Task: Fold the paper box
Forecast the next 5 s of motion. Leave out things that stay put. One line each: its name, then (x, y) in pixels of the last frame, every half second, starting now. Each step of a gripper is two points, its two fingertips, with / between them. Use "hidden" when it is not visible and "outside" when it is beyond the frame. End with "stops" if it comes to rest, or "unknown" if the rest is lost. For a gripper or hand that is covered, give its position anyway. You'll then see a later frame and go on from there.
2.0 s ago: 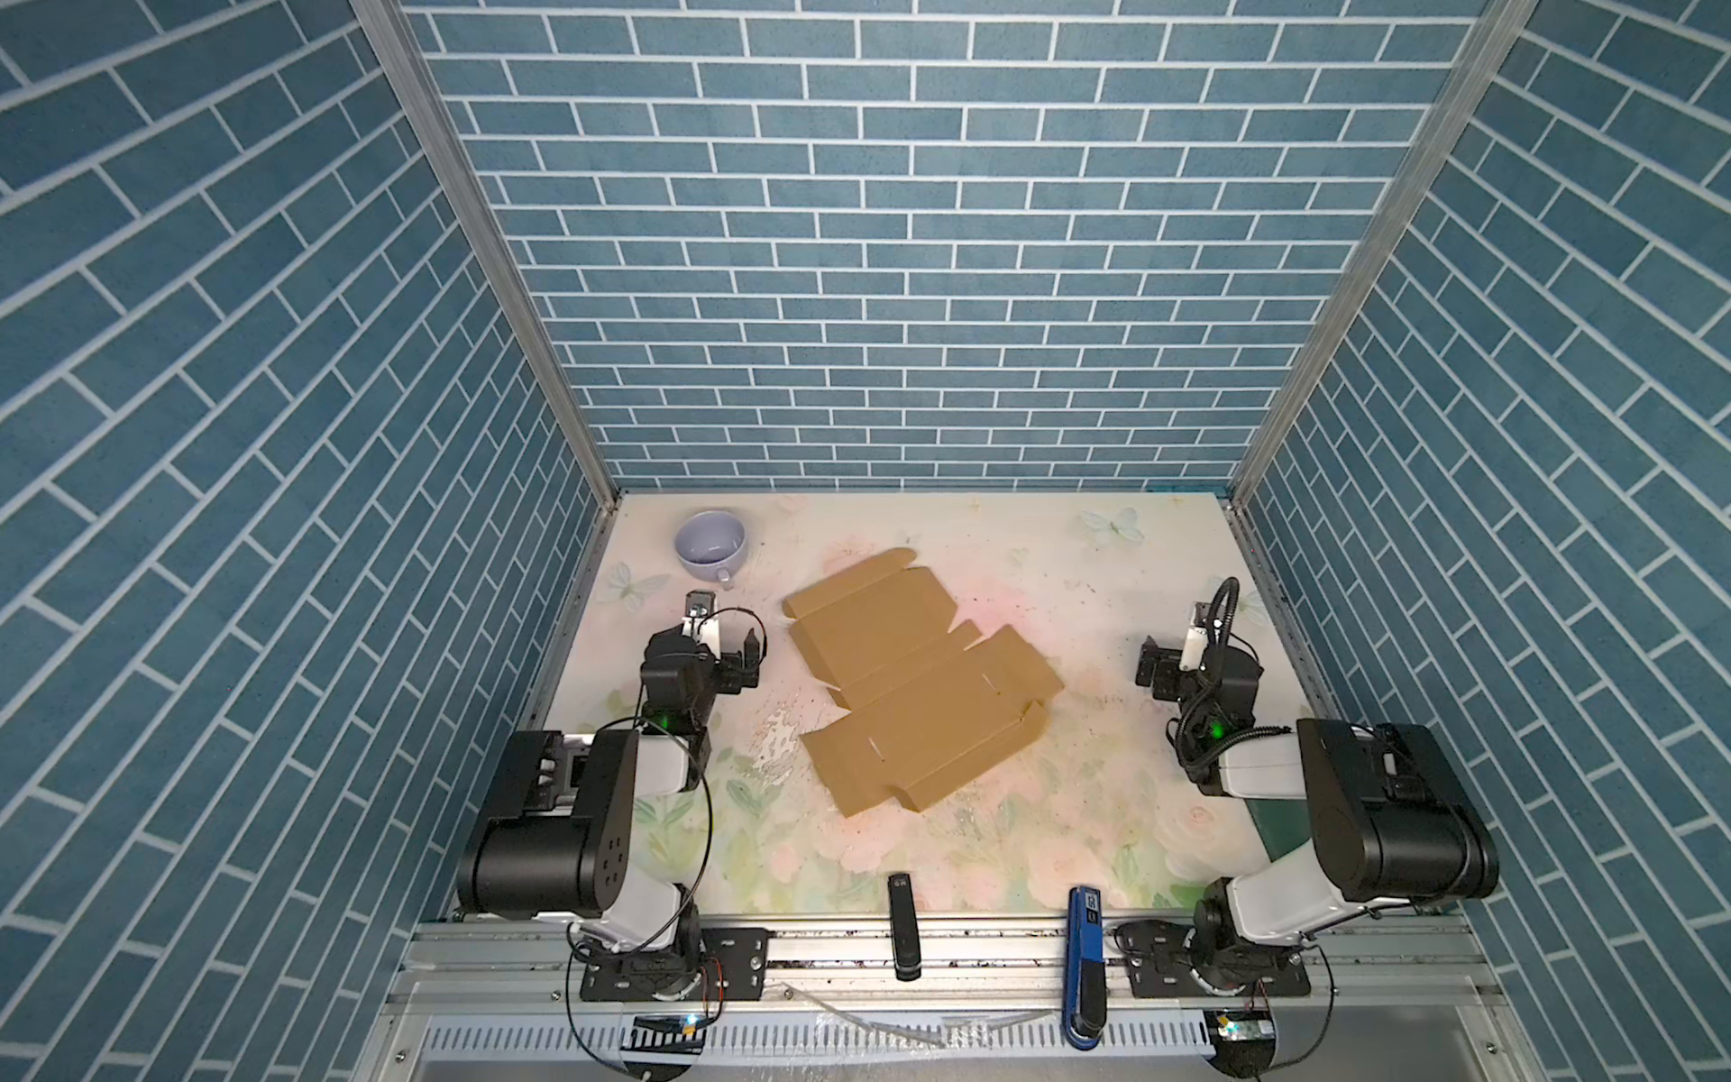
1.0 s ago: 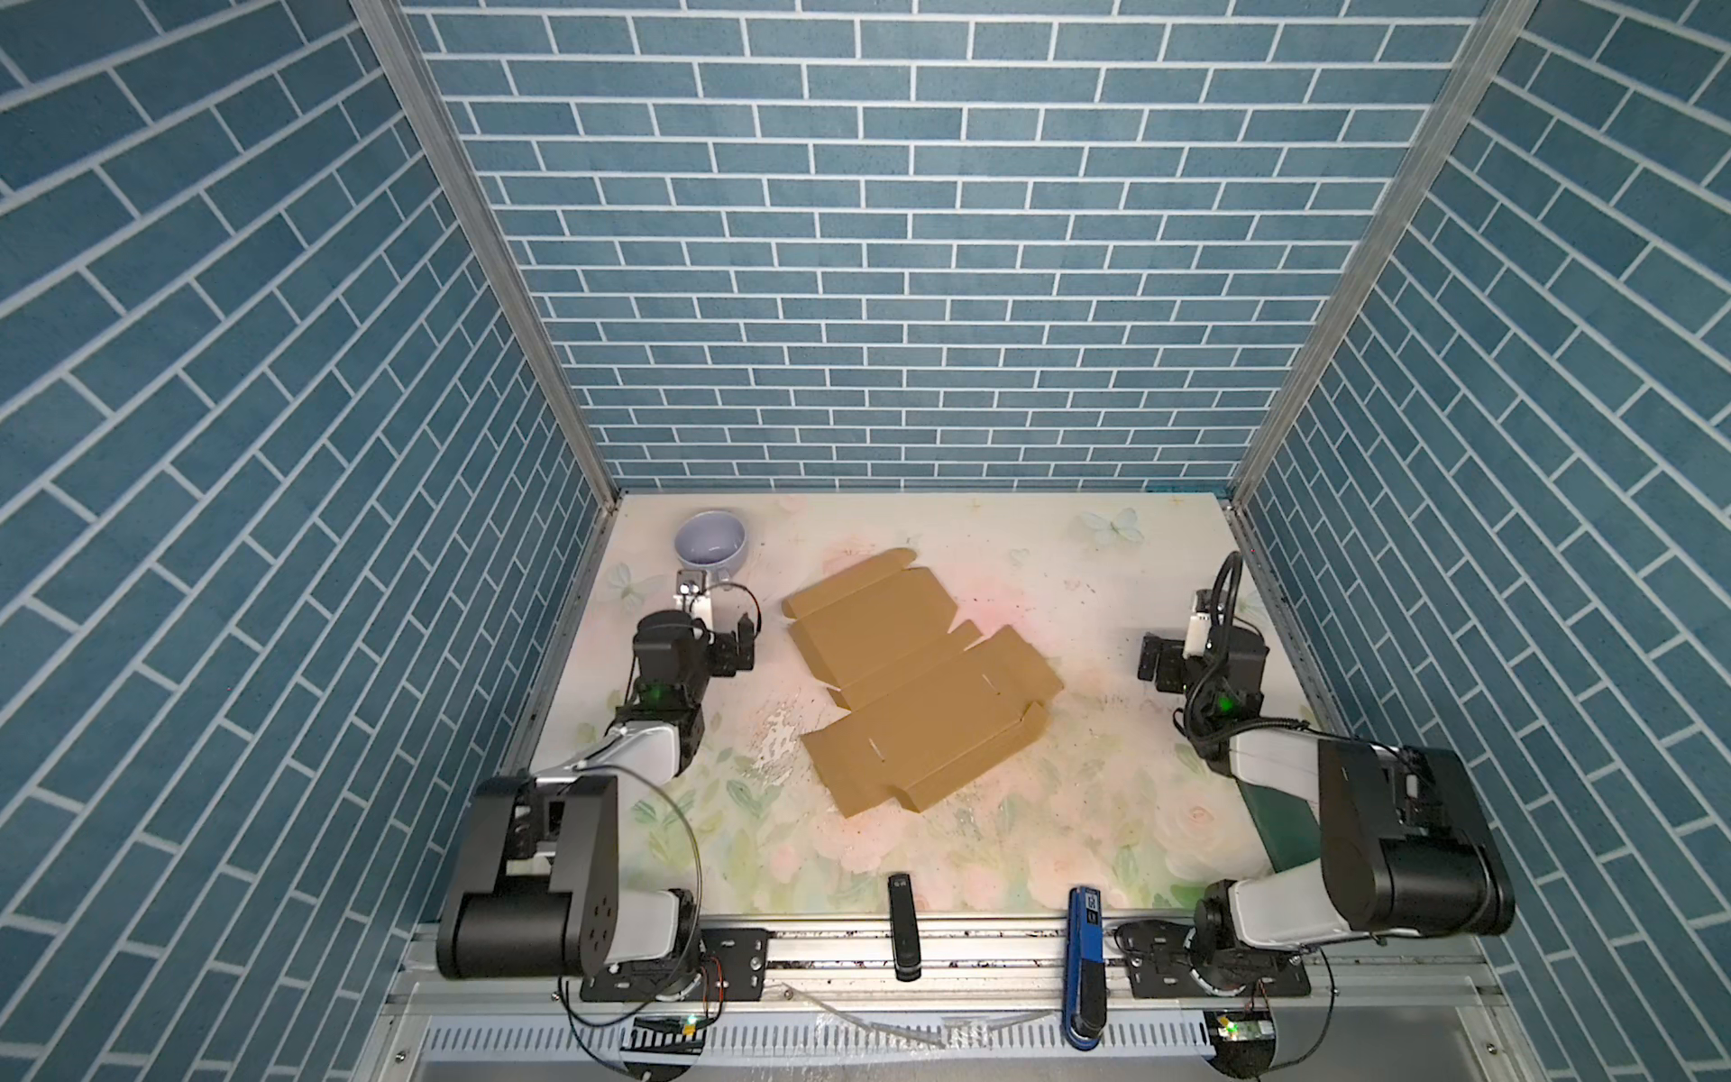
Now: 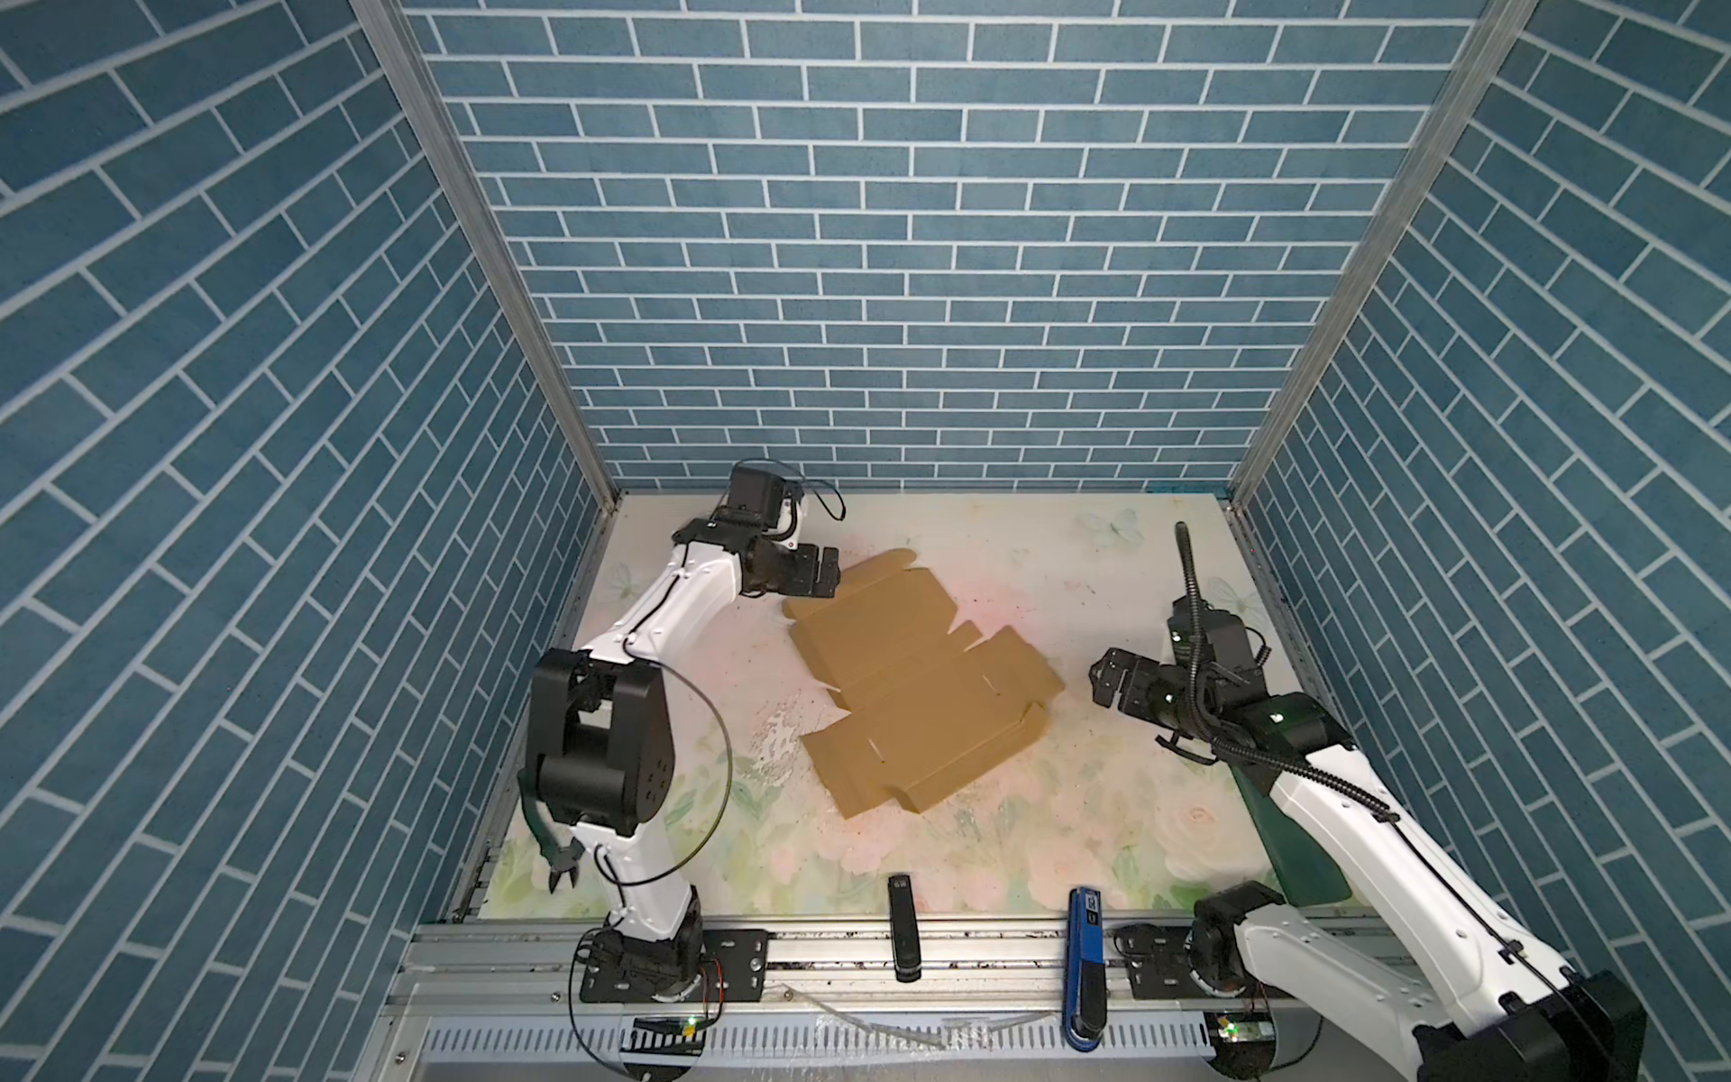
robot's left gripper: (777, 574)/(837, 577) (802, 581)/(846, 586) (800, 586)/(842, 594) (800, 581)/(843, 588) (803, 588)/(844, 592) (801, 594)/(843, 598) (805, 596)/(843, 599) (811, 605)/(843, 606) (808, 614)/(840, 614) (811, 628)/(836, 626) (834, 641)/(849, 639)
robot's right gripper: (1092, 671)/(1157, 694) (1060, 723)/(1088, 735) (1041, 721)/(1068, 732) (1035, 727)/(1062, 737) (1033, 734)/(1061, 744) (1030, 738)/(1057, 748) (1027, 743)/(1054, 752) (1023, 741)/(1050, 751) (1025, 737)/(1052, 747) (1045, 720)/(1071, 731) (1040, 689)/(1066, 699)

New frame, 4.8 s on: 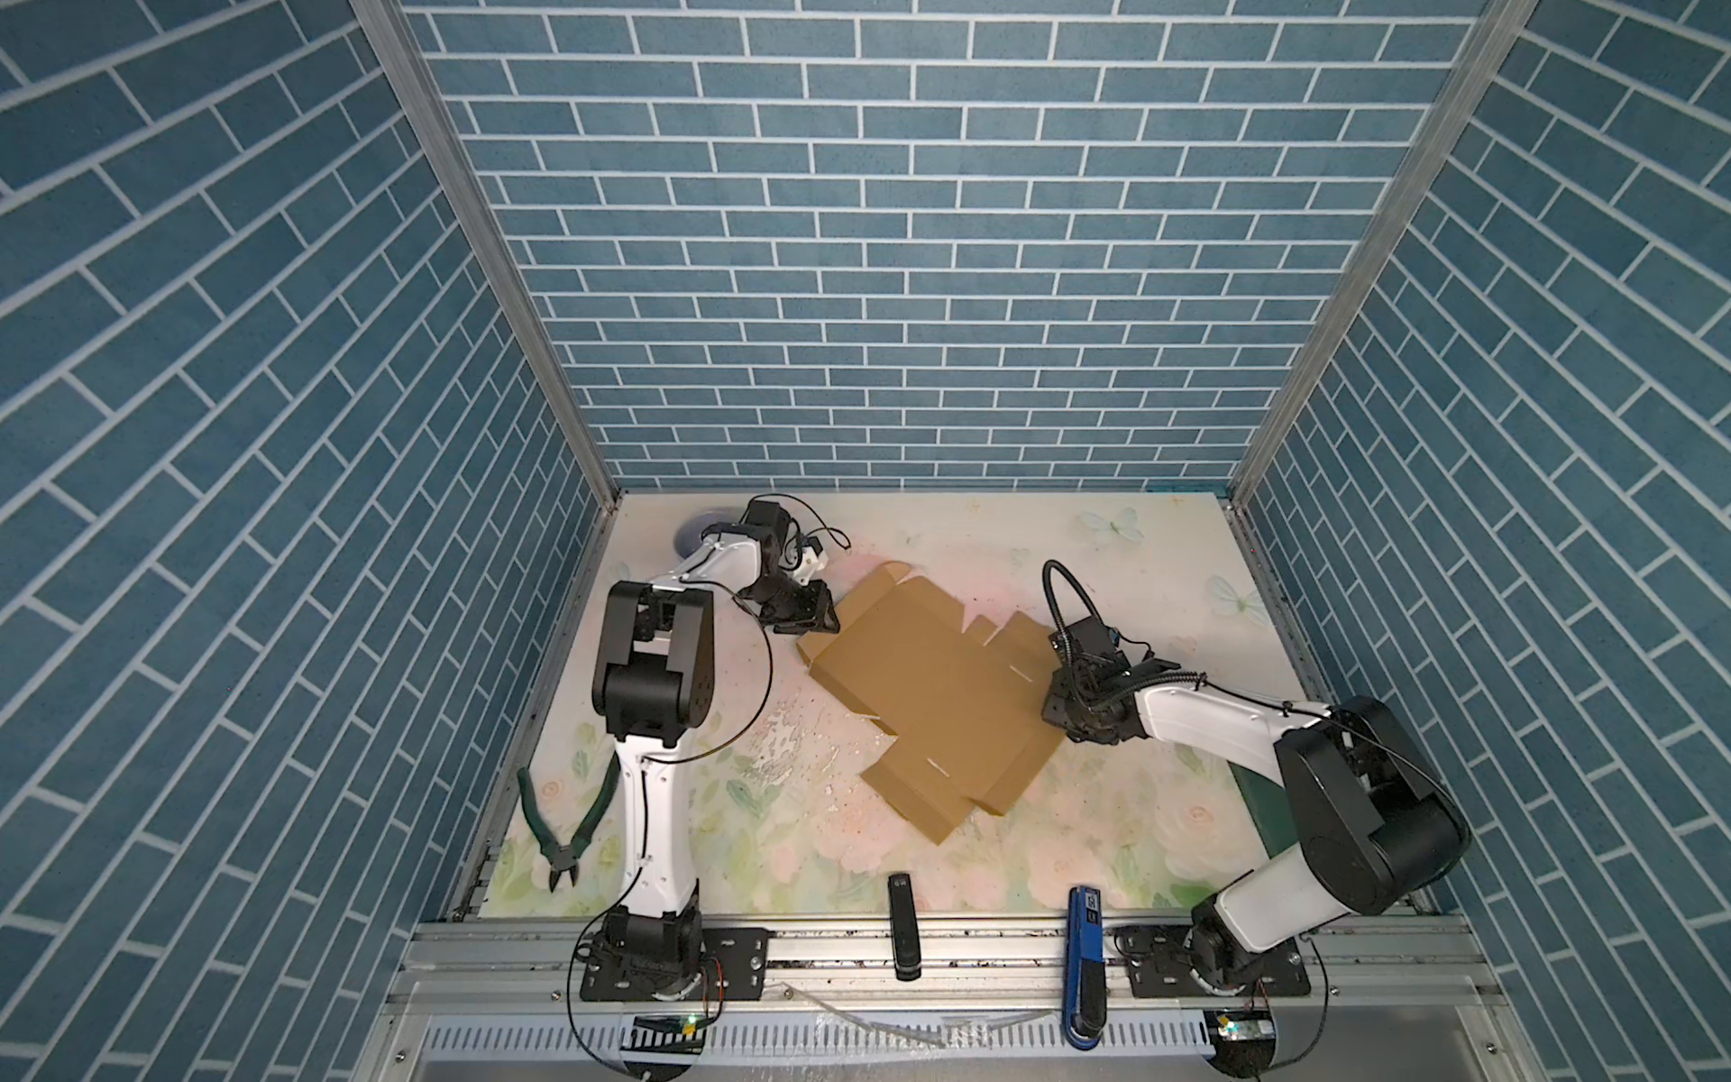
brown cardboard box blank: (939, 695) (943, 683) (960, 656) (968, 633) (920, 617) (917, 619) (913, 622) (910, 623) (907, 625) (922, 651) (937, 674)
robot's left gripper: (819, 631)/(840, 629) (839, 644)/(845, 643) (842, 645)/(845, 644) (870, 670)/(874, 668) (847, 705)/(873, 681) (816, 717)/(862, 690) (771, 659)/(827, 637) (769, 644)/(824, 624) (770, 642)/(823, 623) (786, 605)/(835, 590) (822, 608)/(867, 597)
robot's right gripper: (1050, 707)/(1076, 718) (1035, 666)/(1062, 676) (1050, 623)/(1112, 644) (1062, 630)/(1106, 648) (1060, 643)/(1100, 663) (1052, 645)/(1087, 664) (1032, 651)/(1057, 668) (1019, 649)/(1037, 664) (1019, 645)/(1024, 649) (1038, 649)/(1039, 649) (1056, 652)/(1057, 652)

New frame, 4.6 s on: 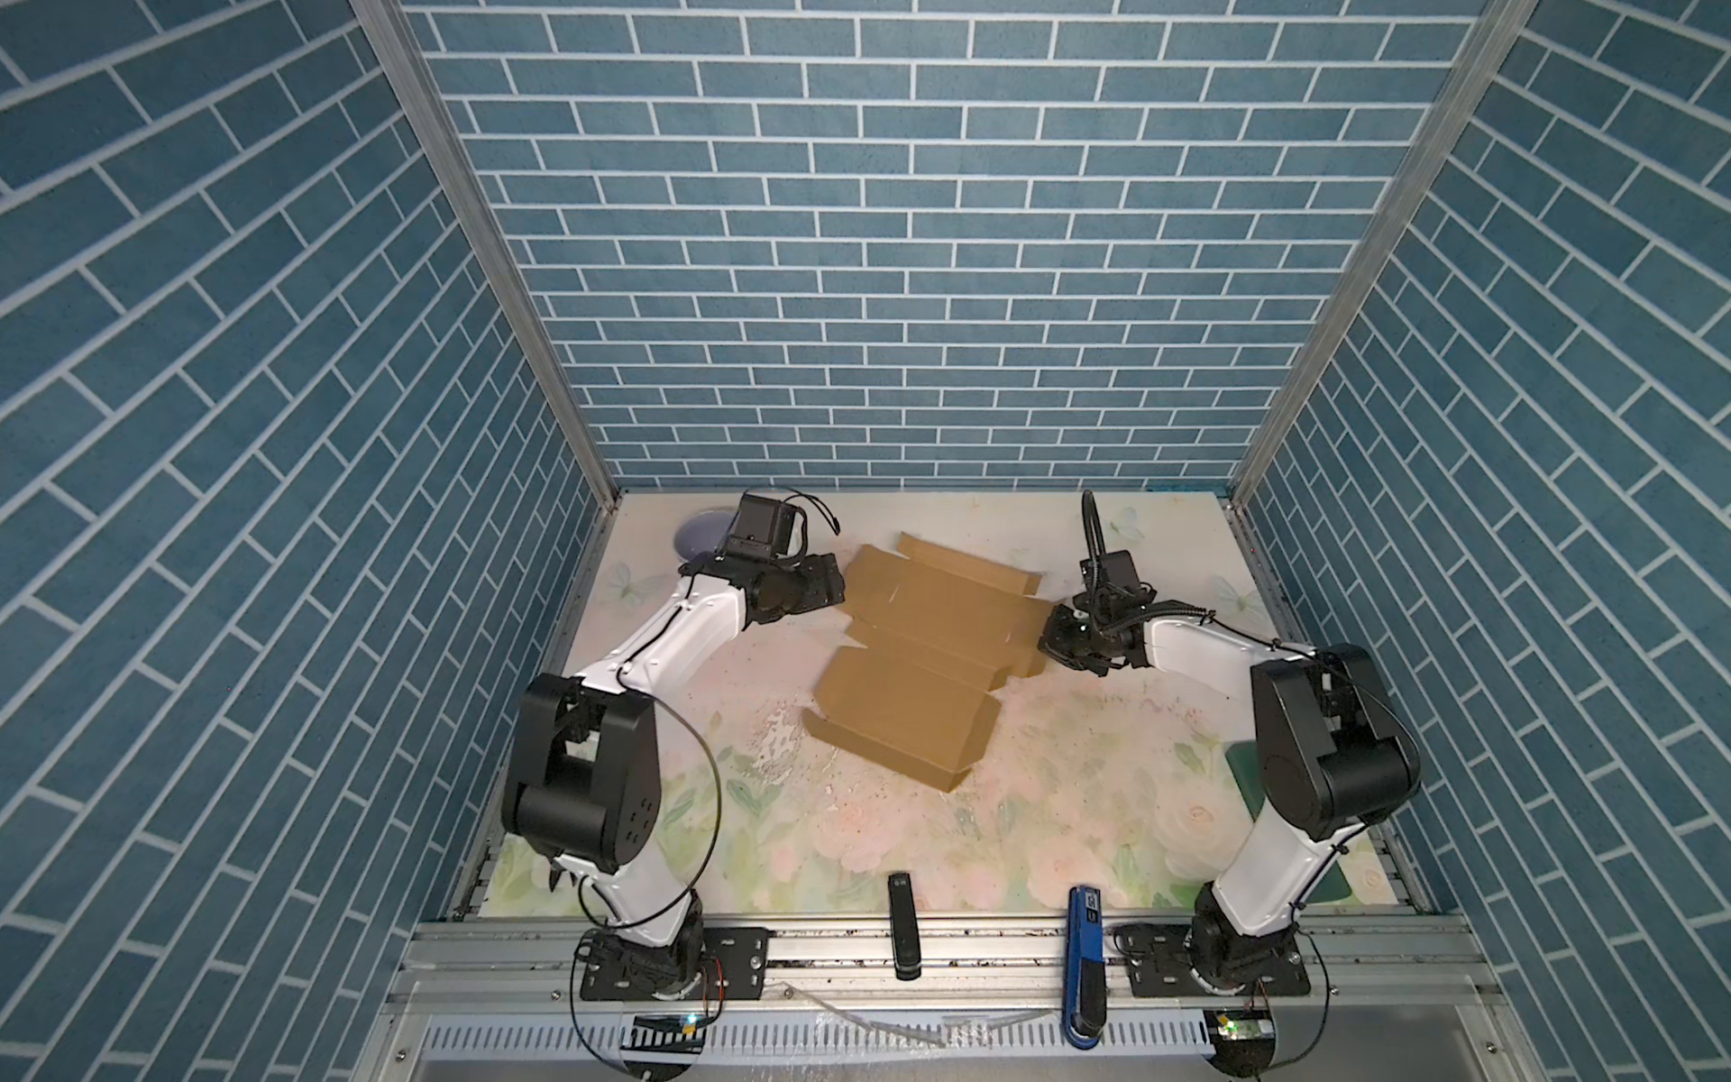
brown cardboard box blank: (928, 657) (939, 678) (950, 699) (952, 703) (954, 702) (953, 699) (954, 694) (957, 690) stops
robot's left gripper: (794, 597)/(843, 583) (824, 613)/(868, 604) (832, 625)/(868, 617) (843, 634)/(870, 627) (858, 636)/(870, 634) (859, 631)/(862, 631) stops
robot's right gripper: (1042, 647)/(1043, 648) (1058, 652)/(1058, 652) (1060, 654)/(1061, 654) (1059, 652)/(1059, 652) (1058, 650)/(1058, 650) (1055, 641)/(1058, 641) (1071, 617)/(1094, 619) (953, 658)/(982, 653) (870, 658)/(908, 652) (861, 682)/(900, 676) (859, 690)/(897, 685)

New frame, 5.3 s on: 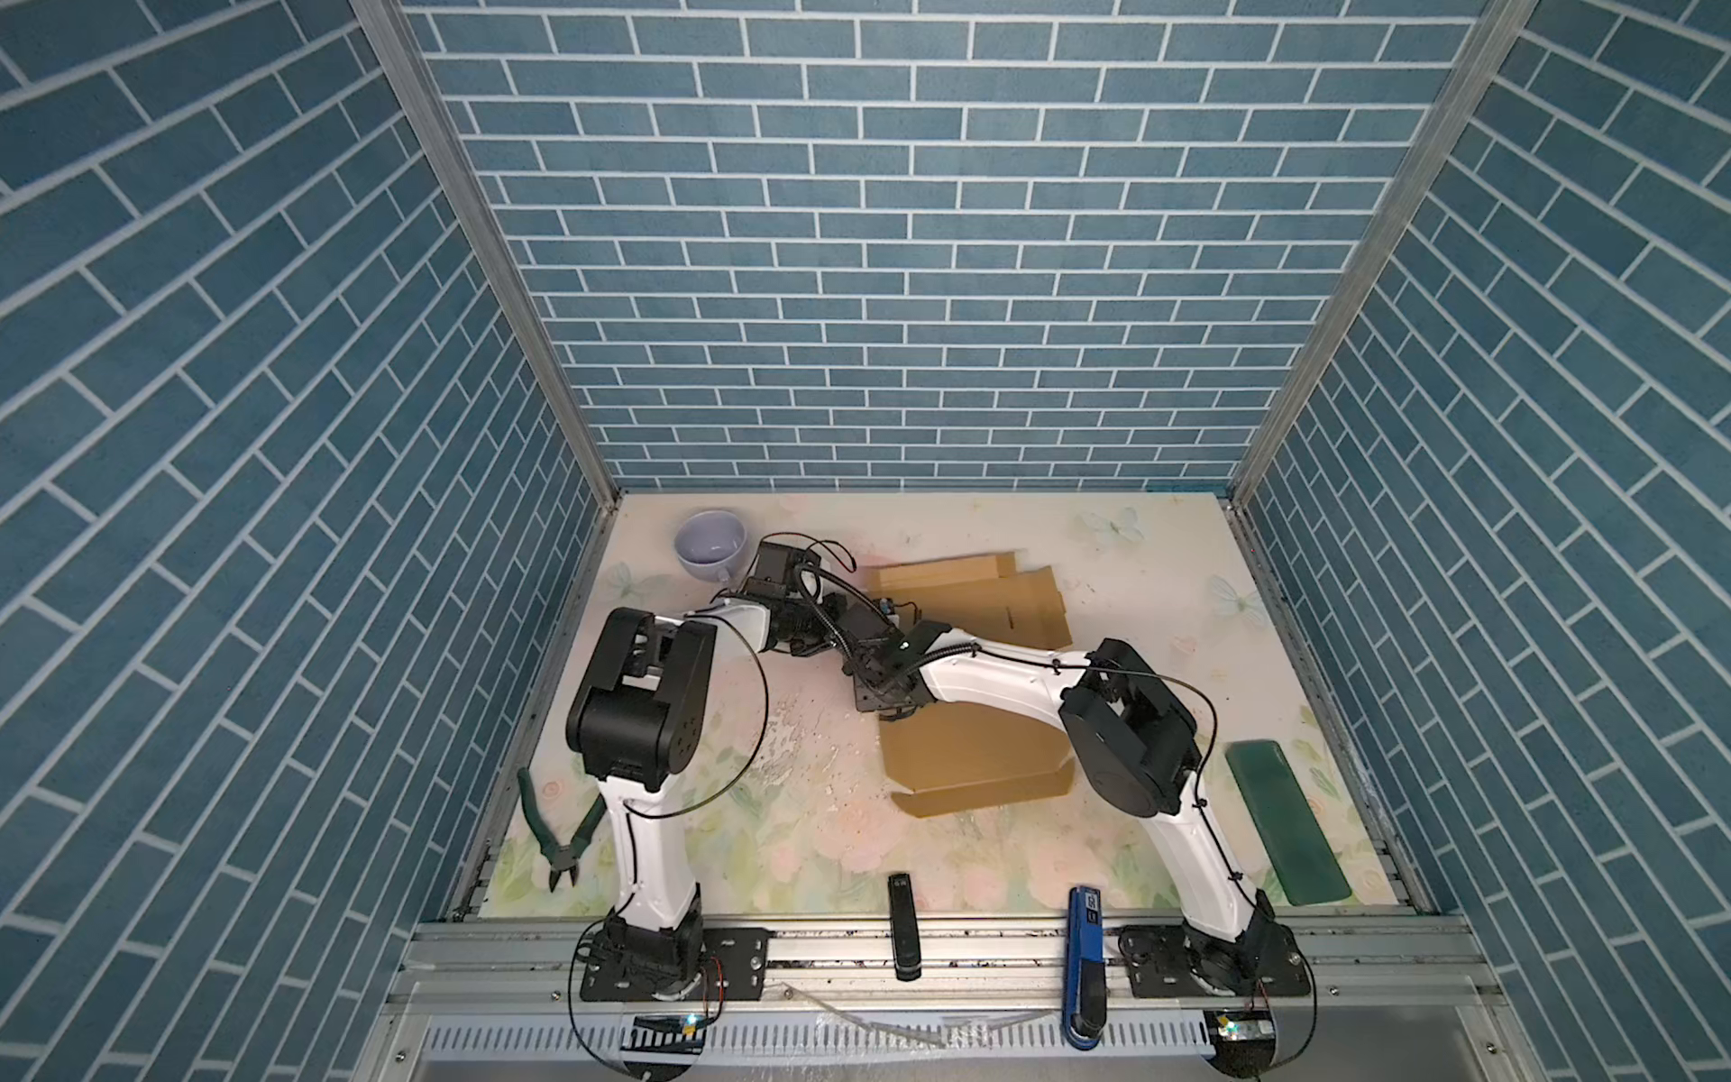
robot's right gripper: (869, 690)/(898, 686) (881, 681)/(895, 680) (907, 681)/(917, 681) (911, 667)/(929, 668) (936, 600)/(962, 606) (930, 556)/(954, 582) (926, 517)/(944, 551) (928, 533)/(943, 566) (933, 539)/(943, 565) (933, 545)/(939, 562) (940, 558)/(946, 573)

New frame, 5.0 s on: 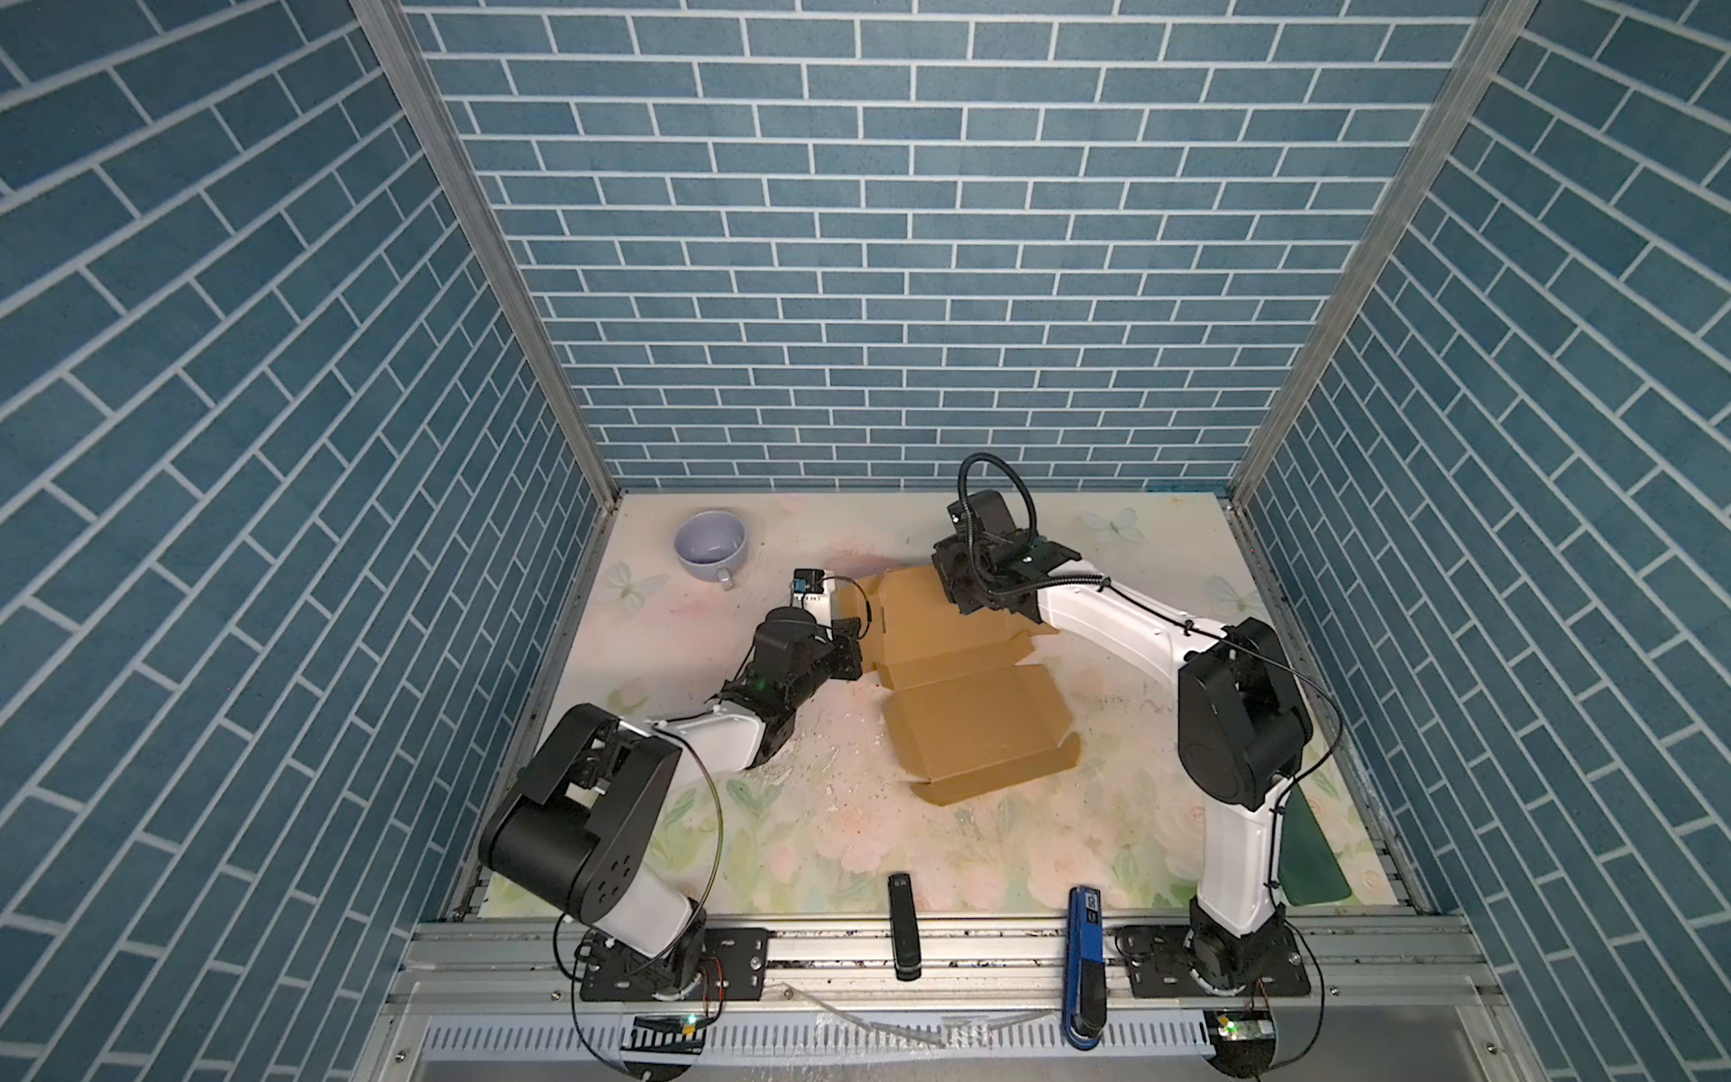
brown cardboard box blank: (963, 674) (965, 674) (968, 674) (971, 674) (982, 674) (1009, 663) (1006, 660) (1010, 660) (1006, 652) (1009, 644) (1020, 655)
robot's left gripper: (858, 621)/(859, 621) (864, 622)/(865, 622) (868, 622)/(870, 622) (869, 621)/(871, 621) (866, 616)/(876, 617) (854, 613)/(879, 616) (810, 616)/(846, 619) (833, 677)/(867, 682) (857, 676)/(890, 684) (890, 658)/(920, 668) (911, 660)/(942, 672)

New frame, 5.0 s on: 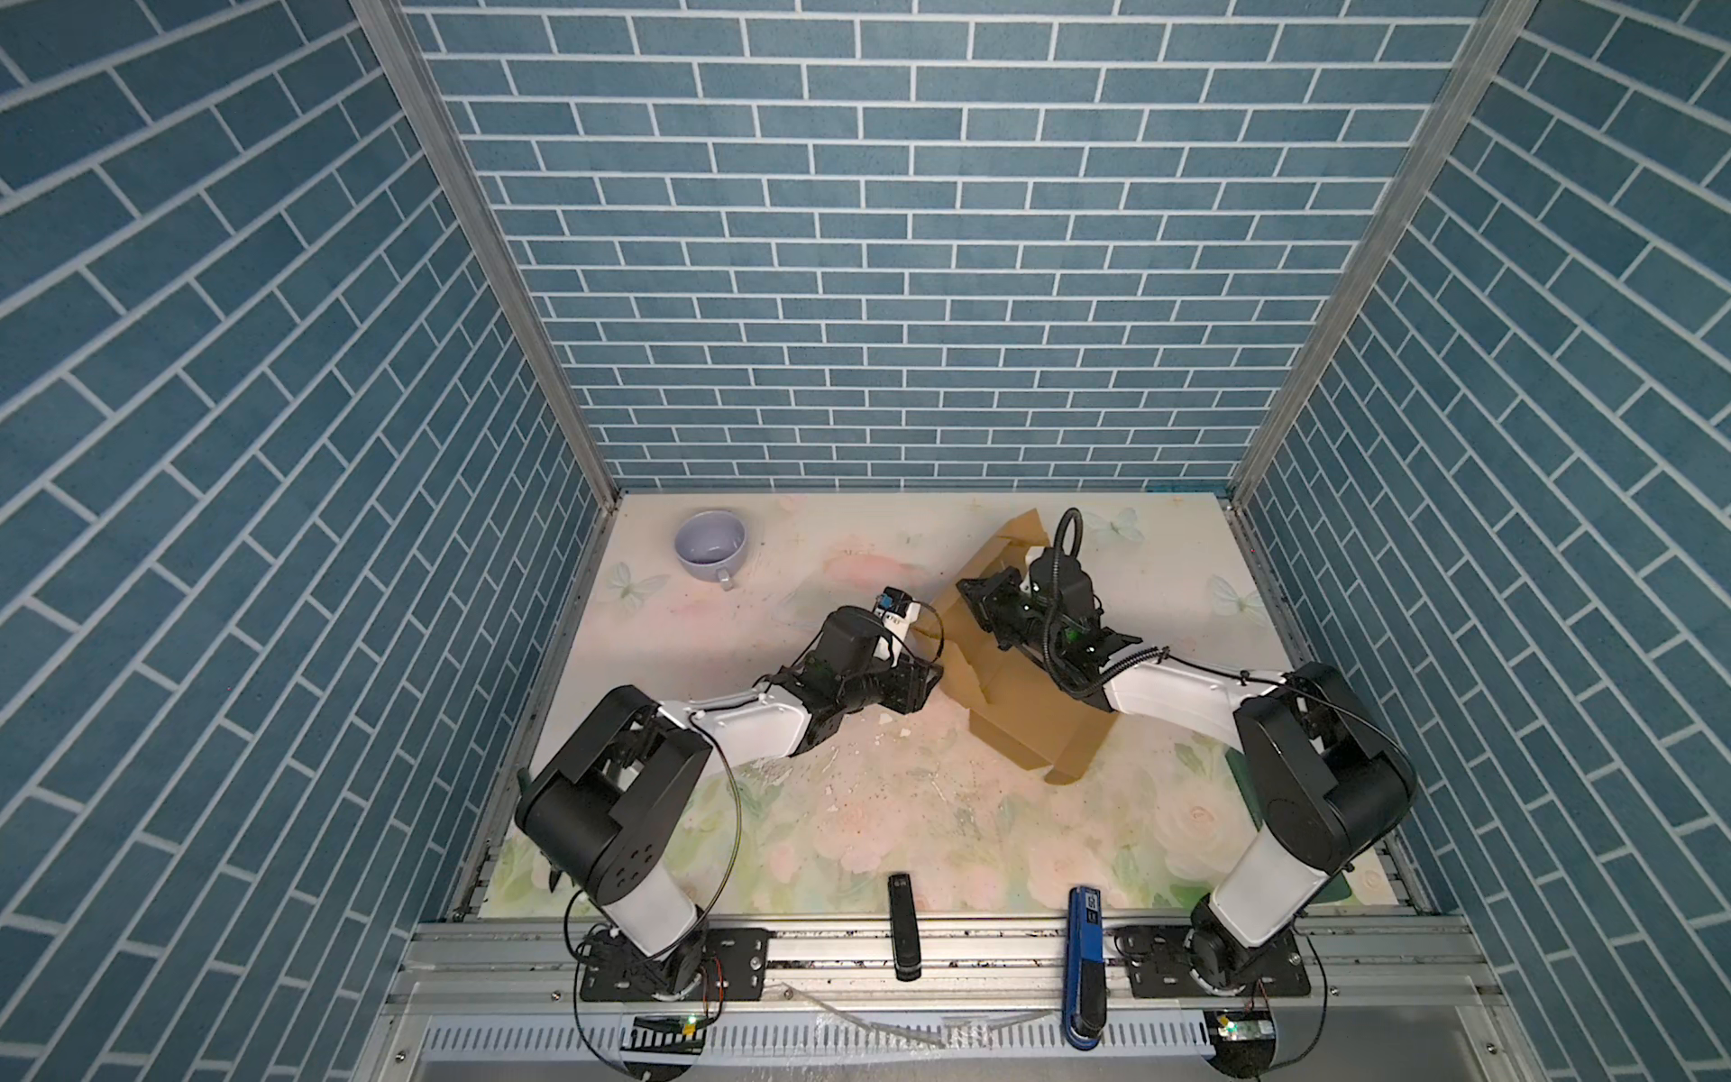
brown cardboard box blank: (1020, 655) (1026, 662) (1025, 657) (1024, 655) (1023, 656) (1027, 659) (1025, 669) (1014, 679) (989, 683) (969, 688) (962, 687)
robot's left gripper: (911, 660)/(942, 672) (925, 670)/(957, 682) (929, 670)/(964, 682) (927, 665)/(968, 671) (923, 665)/(966, 667) (933, 662)/(961, 661) (925, 662)/(943, 661) (907, 652)/(924, 653) (891, 638)/(905, 641) (887, 626)/(900, 631) (888, 622)/(901, 627)
robot's right gripper: (959, 584)/(959, 584) (965, 596)/(965, 596) (965, 592)/(965, 592) (966, 591)/(966, 592) (974, 597)/(974, 597) (981, 598)/(981, 598) (978, 599)/(978, 601) (984, 595)/(990, 612) (1014, 614)/(1023, 628) (973, 575)/(979, 581) (958, 573)/(962, 577)

